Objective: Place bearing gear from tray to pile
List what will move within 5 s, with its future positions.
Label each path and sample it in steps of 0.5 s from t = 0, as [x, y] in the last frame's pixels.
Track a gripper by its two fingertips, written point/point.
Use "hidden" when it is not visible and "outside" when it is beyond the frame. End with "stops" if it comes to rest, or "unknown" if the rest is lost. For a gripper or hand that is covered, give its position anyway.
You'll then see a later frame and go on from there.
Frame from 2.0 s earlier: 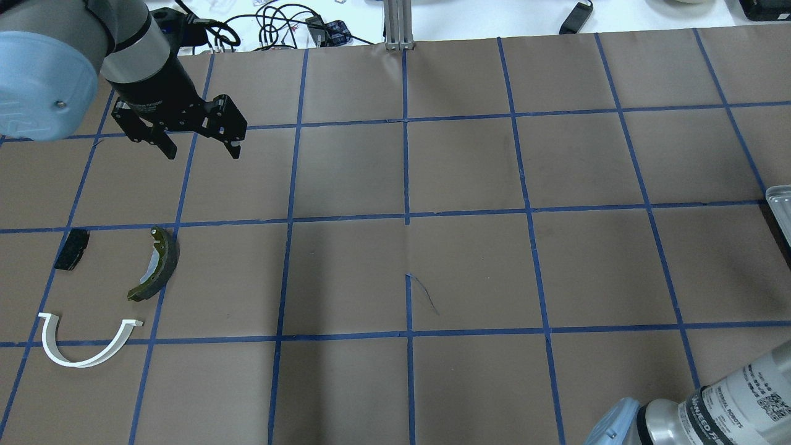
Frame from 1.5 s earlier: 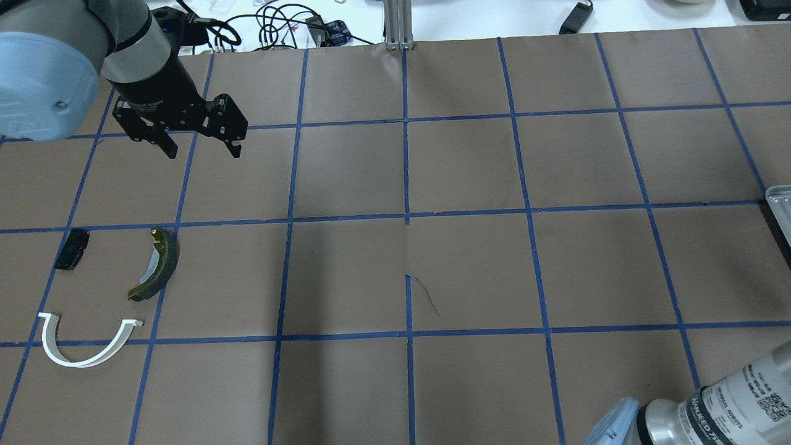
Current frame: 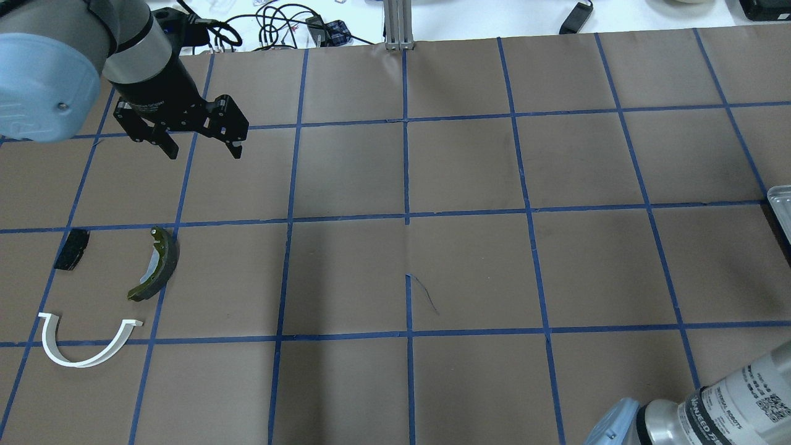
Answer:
small black bearing gear: hidden hidden hidden hidden hidden hidden hidden hidden [555, 147] [413, 191] [358, 225]
robot's left gripper: [179, 155]/[237, 154] [179, 155]/[237, 154] [180, 156]/[238, 155] [179, 155]/[237, 155] [179, 155]/[237, 154] [179, 154]/[237, 153] [177, 153]/[235, 154] [173, 152]/[232, 154] [165, 149]/[223, 150] [154, 149]/[213, 149] [156, 148]/[214, 147]
robot's right gripper: outside outside outside outside outside outside outside [776, 150]/[790, 151] [548, 140]/[560, 140] [401, 193]/[413, 191] [353, 233]/[367, 230]

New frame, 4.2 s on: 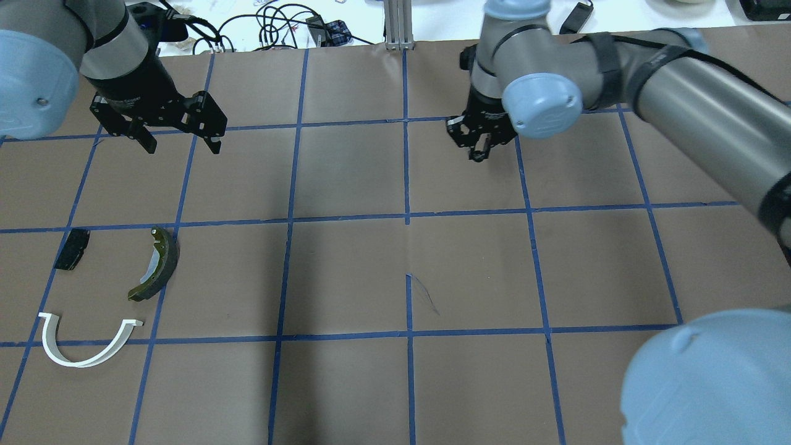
small black bearing gear: [478, 157] [370, 213] [355, 230] [351, 240] [351, 240] [351, 240] [351, 240] [351, 240] [351, 240] [351, 240] [342, 225]
robot's left gripper: [158, 149]/[217, 150] [155, 148]/[213, 147] [158, 149]/[216, 148] [175, 155]/[231, 151] [248, 178]/[300, 173] [303, 201]/[349, 198] [323, 226]/[362, 223] [328, 242]/[362, 240] [331, 244]/[361, 243] [333, 244]/[359, 243] [340, 238]/[351, 238]
robot's right gripper: [479, 157]/[492, 156] [367, 216]/[378, 214] [354, 224]/[378, 220] [459, 153]/[506, 151] [633, 127]/[685, 125] [765, 161]/outside outside outside outside outside outside

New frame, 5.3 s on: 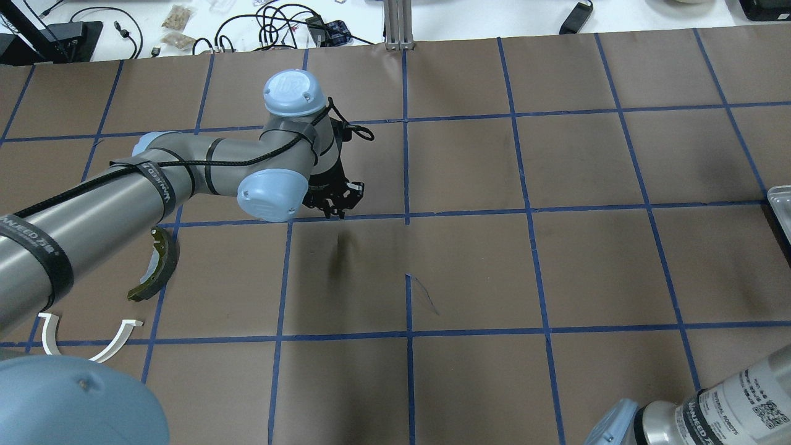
small black bearing gear: [335, 214] [233, 185] [148, 201] [105, 239] [117, 250] [126, 258] [131, 260] [132, 260] [132, 260] [132, 260] hidden
small black bearing gear: hidden [774, 161] [635, 154] [450, 189] [404, 224] [376, 246] stops
robot's left gripper: [330, 216]/[341, 216] [236, 185]/[247, 185] [126, 199]/[137, 199] [104, 240]/[114, 239] [117, 256]/[127, 256] [123, 262]/[133, 261] [111, 259]/[135, 257] [97, 205]/[141, 202] [219, 166]/[266, 158] [313, 185]/[359, 183] [349, 218]/[391, 219]
robot's right gripper: outside outside [636, 144]/[649, 142] [453, 190]/[465, 189] [373, 243]/[384, 242] [387, 200]/[427, 199] [480, 108]/[535, 102] [537, 92]/[599, 87] [542, 115]/[605, 110] [555, 114]/[619, 103] [562, 117]/[628, 106]

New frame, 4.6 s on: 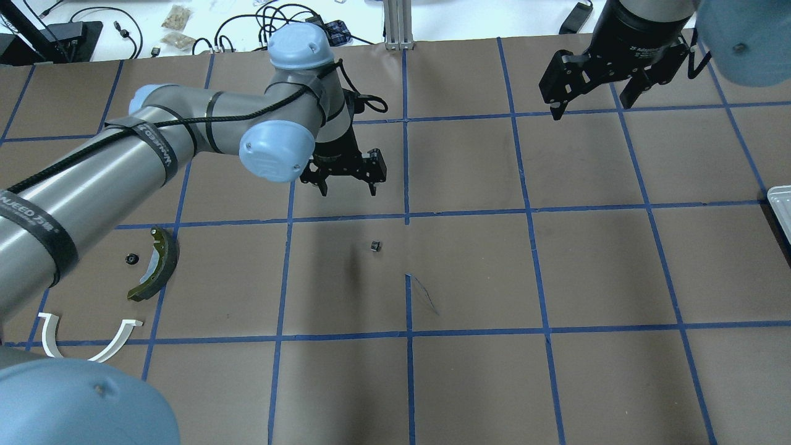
small black bearing gear: [376, 246] [376, 246] [376, 246] [376, 246] [372, 238] [334, 208] [232, 178] [107, 198] [103, 230] [103, 258] [111, 260]
robot's left gripper: [325, 191]/[370, 190] [351, 224]/[392, 225] [358, 239]/[390, 240] [361, 248]/[386, 250] [370, 245]/[377, 246] [349, 211]/[356, 211] [231, 173]/[239, 172] [108, 199]/[115, 198] [89, 247]/[96, 245] [103, 262]/[110, 260] [110, 264]/[116, 263]

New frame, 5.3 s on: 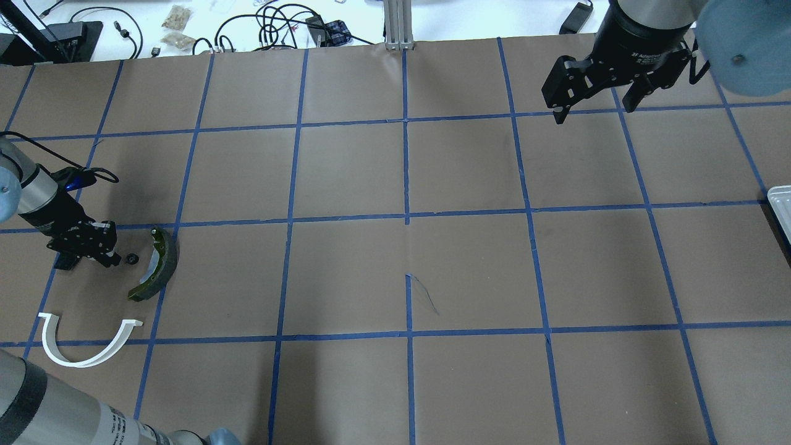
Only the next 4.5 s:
robot's left gripper: [112, 265]/[118, 263] [113, 264]/[119, 262] [111, 264]/[122, 261] [111, 255]/[124, 252] [95, 214]/[123, 211] [104, 142]/[152, 139] [156, 121]/[210, 124] [198, 143]/[253, 151] [192, 171]/[249, 179] [174, 182]/[233, 188]

